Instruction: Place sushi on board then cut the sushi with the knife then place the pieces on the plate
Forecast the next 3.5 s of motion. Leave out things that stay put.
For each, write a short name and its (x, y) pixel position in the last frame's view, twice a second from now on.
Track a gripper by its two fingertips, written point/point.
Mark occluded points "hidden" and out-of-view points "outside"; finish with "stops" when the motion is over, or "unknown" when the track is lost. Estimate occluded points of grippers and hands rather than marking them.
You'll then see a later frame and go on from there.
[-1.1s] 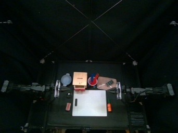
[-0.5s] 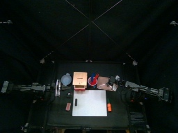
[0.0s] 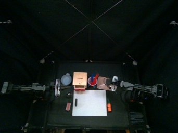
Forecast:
dark green sushi roll: (110, 83) (110, 83) (110, 83) (109, 82) (109, 82) (105, 87) (100, 94) (96, 99)
robot's left gripper: (68, 87)/(68, 87) (68, 85)/(68, 85) (68, 85)/(68, 85) (68, 84)/(68, 85) (68, 84)/(68, 84) (68, 84)/(68, 84) (68, 83)/(68, 83) (68, 81)/(68, 81)
robot's right gripper: (110, 87)/(111, 81) (111, 87)/(110, 81) (112, 86)/(110, 80) (112, 87)/(111, 81) (111, 85)/(110, 80) (110, 90)/(108, 85) (101, 98)/(100, 93) (96, 103)/(99, 98)

